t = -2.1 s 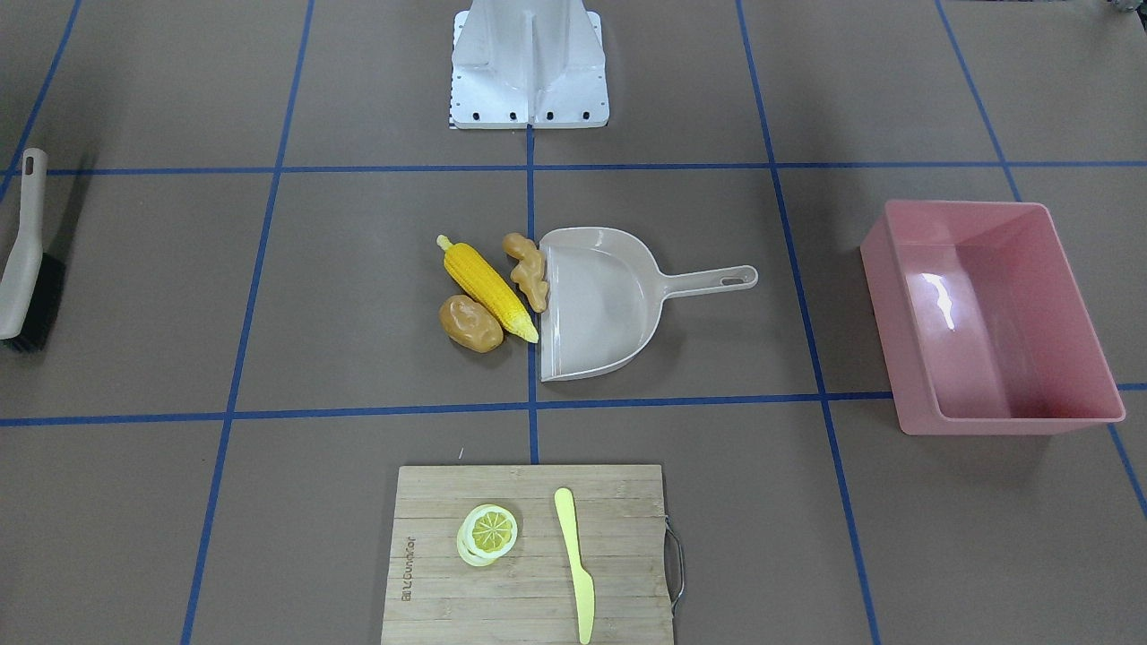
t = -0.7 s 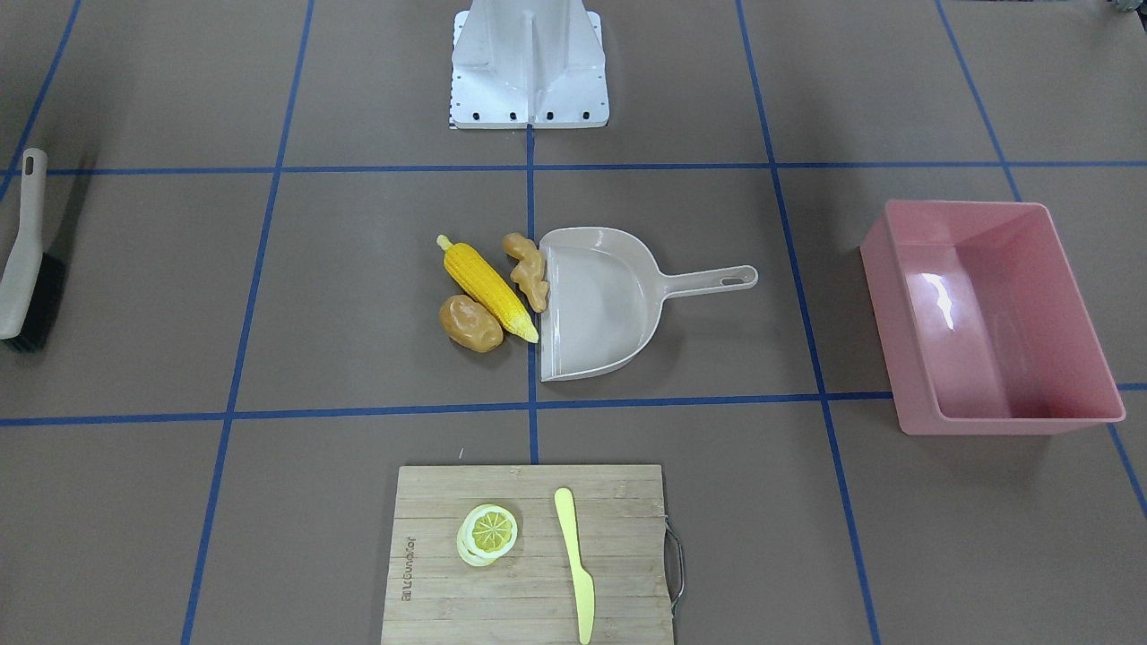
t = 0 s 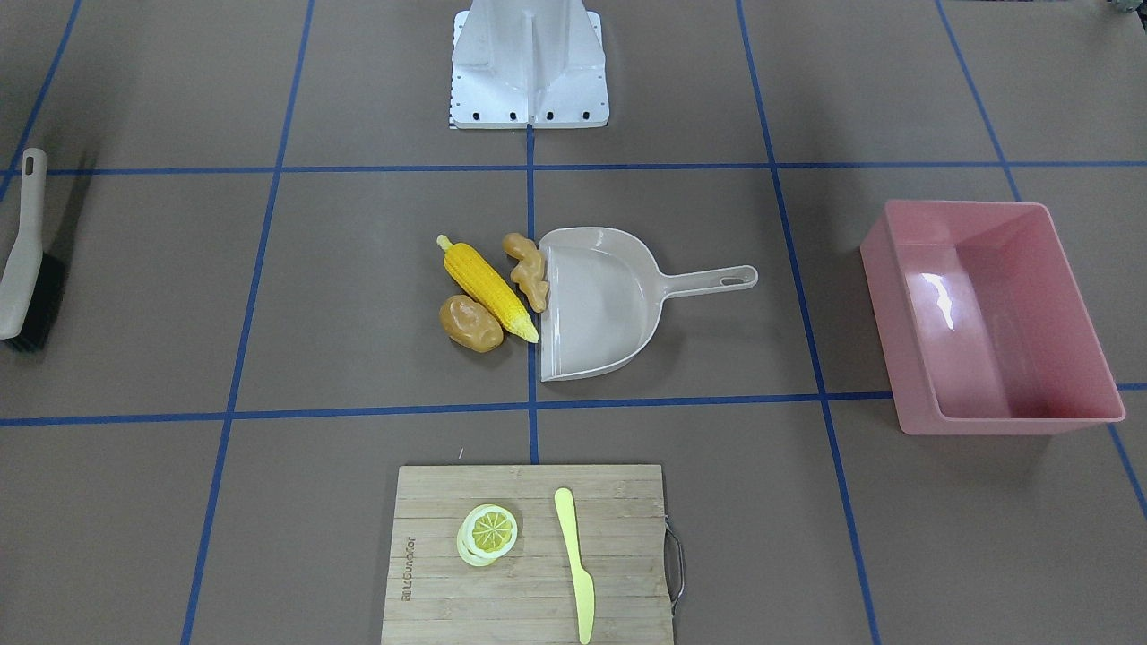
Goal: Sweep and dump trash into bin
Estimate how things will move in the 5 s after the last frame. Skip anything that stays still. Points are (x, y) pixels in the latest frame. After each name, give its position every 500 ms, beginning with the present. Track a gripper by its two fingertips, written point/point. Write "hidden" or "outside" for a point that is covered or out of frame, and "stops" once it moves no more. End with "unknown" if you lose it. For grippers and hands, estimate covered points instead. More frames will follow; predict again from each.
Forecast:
white brush with black bristles: (27, 265) (27, 265) (27, 265) (27, 265) (27, 265) (27, 265) (37, 265) (58, 265) (80, 265) (173, 267) (266, 269)
robot's left gripper: outside outside/(1113, 177) (1059, 252)/(991, 217) (887, 272)/(833, 219) (787, 266)/(745, 205) (689, 246)/(665, 182) (669, 246)/(659, 185) (671, 259)/(669, 207) (669, 278)/(663, 225) (673, 299)/(666, 249) (677, 313)/(670, 266)
robot's right gripper: outside outside (11, 208)/outside (64, 204)/(1, 204) (55, 185)/outside (61, 185)/outside (66, 188)/(7, 186) (69, 186)/(51, 186) (106, 179)/(88, 179) (158, 194)/(138, 195) (270, 193)/(251, 195)

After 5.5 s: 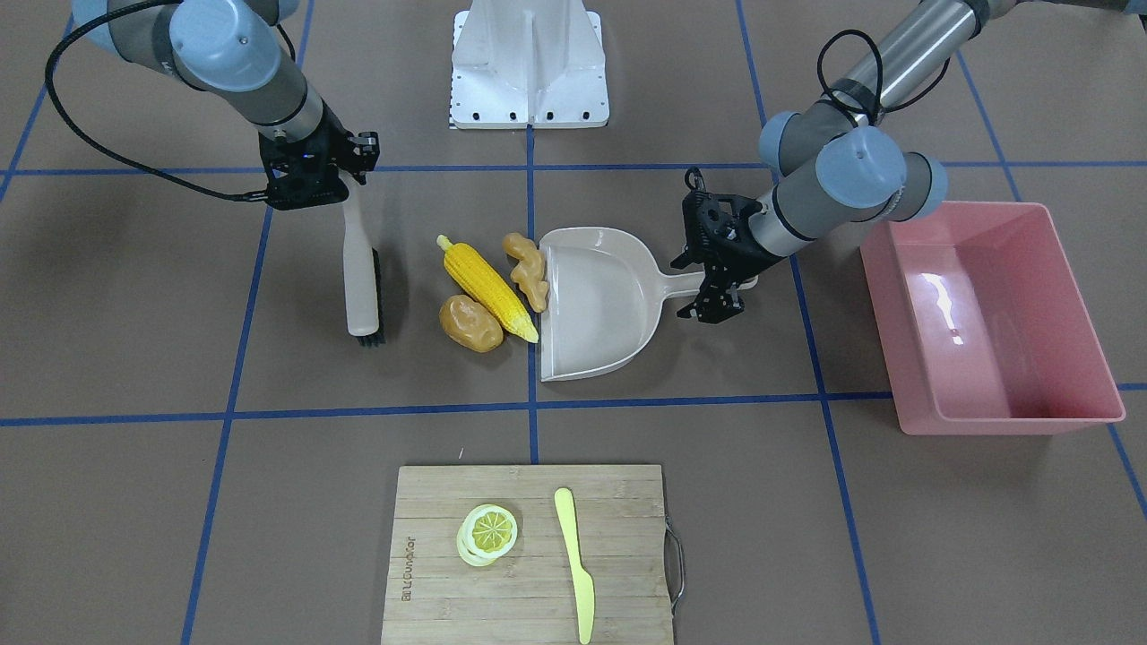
white brush with black bristles: (360, 271) (394, 271) (428, 271) (470, 272) (509, 275) (547, 278) (555, 289) (538, 300) (485, 310) (369, 314) (178, 310)
yellow corn cob: (487, 288) (487, 288) (489, 287) (515, 269) (544, 263) (572, 258) (574, 259) (574, 259) (571, 257) (563, 265) (549, 285)
tan ginger root: (527, 271) (527, 271) (528, 269) (541, 251) (564, 243) (586, 235) (591, 237) (593, 238) (591, 236) (583, 240) (569, 252)
brown potato: (470, 322) (471, 322) (476, 323) (515, 326) (553, 328) (590, 330) (596, 330) stops
robot's right gripper: (363, 180)/(345, 183) (401, 175)/(384, 178) (424, 182)/(407, 185) (465, 182)/(448, 185) (504, 180)/(487, 183) (539, 185)/(521, 188) (550, 190)/(533, 194) (548, 206)/(530, 210) (506, 210)/(487, 213) (369, 219)/(349, 221) (207, 214)/(186, 215)

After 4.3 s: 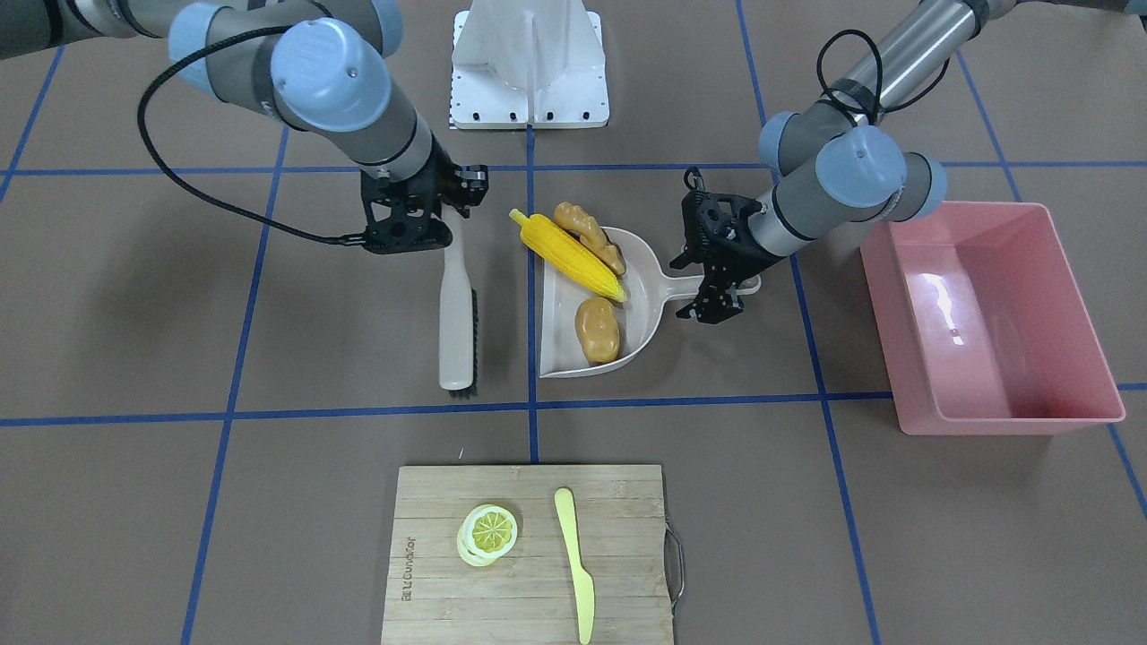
white brush with black bristles: (457, 315) (266, 312) (93, 308) (138, 299) (184, 290) (273, 277) (369, 264) (422, 260) (466, 265) (478, 264) (479, 261)
yellow corn cob: (570, 256) (556, 276) (543, 294) (540, 290) (536, 287) (536, 288) (536, 290) (539, 292) (556, 291) (565, 288) (570, 285)
tan ginger root: (590, 235) (576, 247) (562, 258) (559, 256) (556, 255) (556, 255) (557, 256) (559, 259) (559, 260) (565, 258) (573, 256)
robot's right gripper: (443, 213)/(424, 215) (283, 224)/(262, 225) (119, 205)/(97, 206) (63, 193)/(41, 194) (195, 191)/(174, 190) (323, 172)/(304, 172) (389, 168)/(371, 168) (433, 165)/(415, 165) (476, 177)/(459, 178) (520, 179)/(503, 179) (538, 176)/(520, 176)

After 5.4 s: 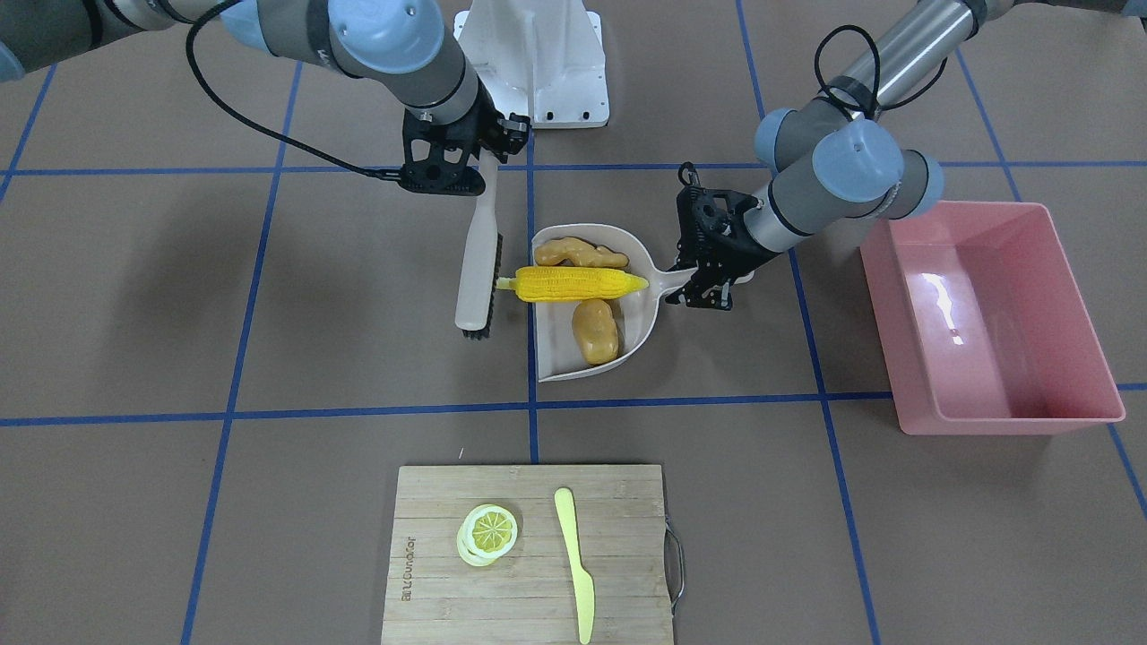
white brush with black bristles: (480, 258) (333, 251) (185, 244) (83, 246) (22, 258) (14, 262) (13, 265) (13, 266) (15, 262) stops
white dustpan: (606, 297) (621, 299) (636, 300) (714, 293) (850, 276) (949, 274) (1043, 273) (1124, 273) (1113, 278) (1101, 283) (1068, 260)
yellow corn cob: (573, 283) (585, 282) (597, 280) (672, 273) (807, 261) (905, 263) (998, 267) (1075, 273) (1027, 292) (980, 310) (955, 334)
tan ginger root: (579, 254) (592, 254) (605, 253) (676, 244) (799, 228) (903, 231) (1004, 237) (1087, 247) (1036, 293) (985, 338) (962, 347)
brown potato: (595, 330) (614, 331) (633, 333) (721, 324) (874, 305) (973, 299) (1063, 294) (1135, 295) (1064, 336) (992, 377) (971, 392)
robot's left gripper: (665, 302)/(662, 282) (656, 291)/(653, 270) (685, 296)/(680, 275) (777, 289)/(767, 267) (930, 249)/(914, 228) (1082, 219)/(1060, 200) outside outside outside outside outside/(1133, 207)
robot's right gripper: (504, 158)/(485, 157) (394, 160)/(374, 160) (203, 155)/(182, 155) (92, 139)/(71, 140) (39, 161)/(19, 162) (28, 179)/(9, 181) (28, 181)/(9, 183) (32, 178)/outside outside outside outside

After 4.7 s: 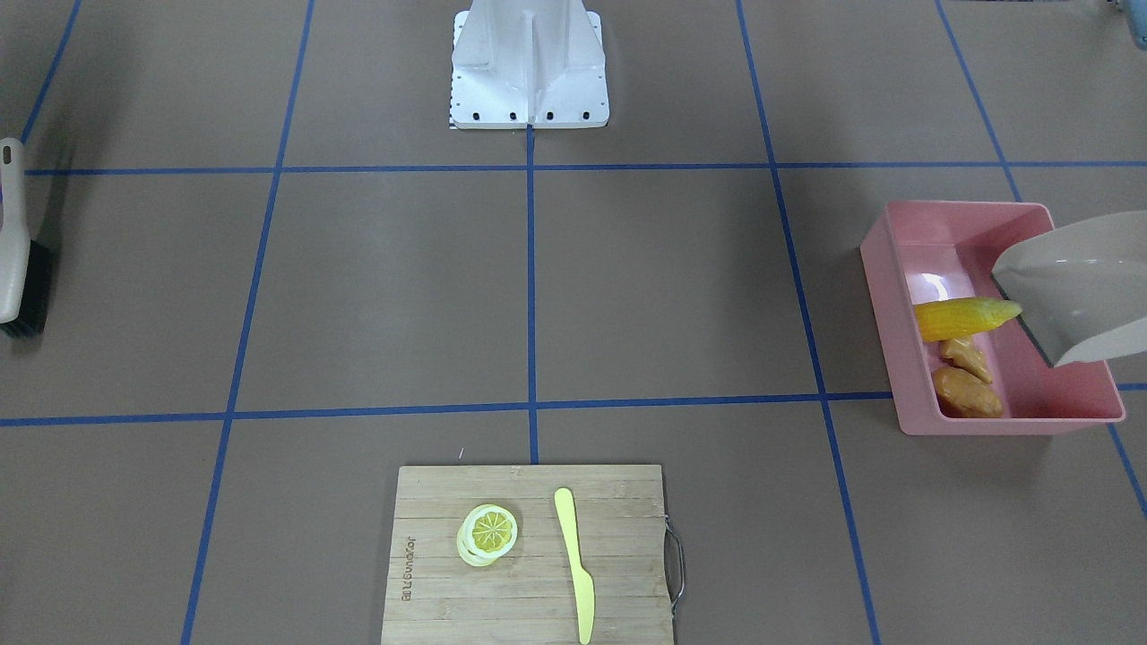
white dustpan: (1097, 285) (1052, 246) (999, 210) (834, 211) (688, 214) (652, 230) (616, 247) (608, 262) (613, 276) (611, 283) (605, 288)
yellow corn cob: (962, 317) (951, 343) (941, 367) stops
tan ginger root: (966, 355) (960, 343) (955, 331) stops
robot's left gripper: outside (1142, 216)/(1124, 200) (1107, 197)/(1089, 179) (968, 206)/(955, 184) (750, 220)/(746, 198) (664, 232)/(664, 212) (658, 250)/(658, 231) (673, 279)/(671, 260) (674, 285)/(672, 265) (670, 286)/(667, 267) (665, 289)/(662, 269)

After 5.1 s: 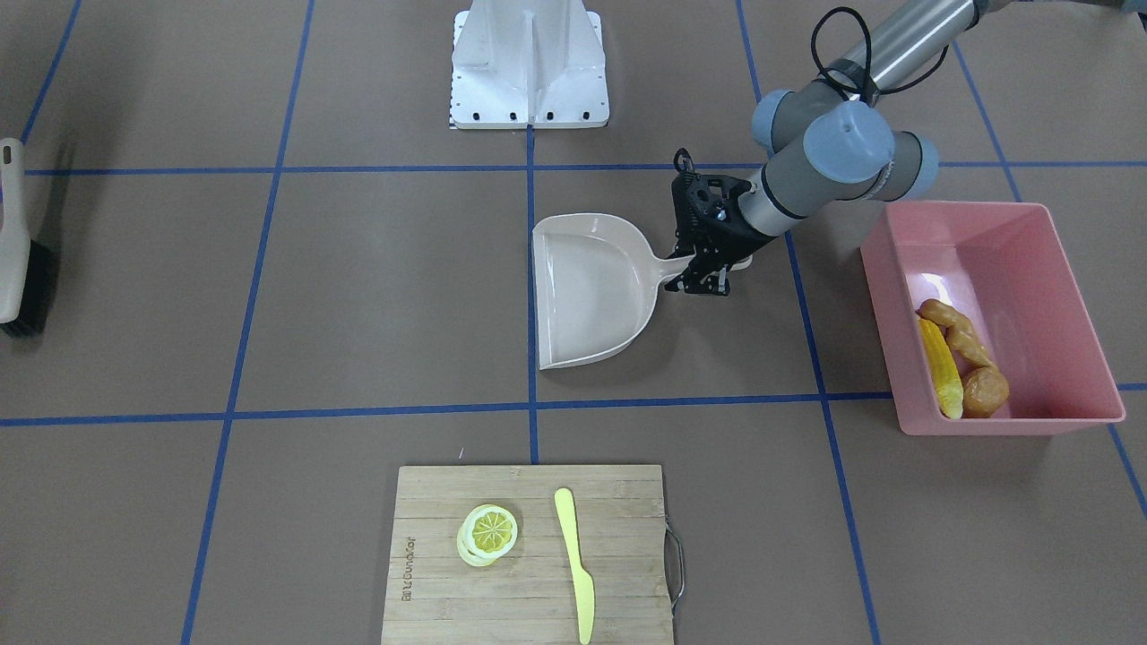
robot's left gripper: (665, 290)/(662, 271) (665, 296)/(662, 276) (666, 295)/(663, 275) (666, 293)/(663, 274) (667, 294)/(664, 275) (675, 303)/(668, 257) (705, 281)/(694, 227) (782, 301)/(751, 247) (860, 338)/(799, 297) (1004, 343)/(933, 314) (1126, 304)/(1057, 294)

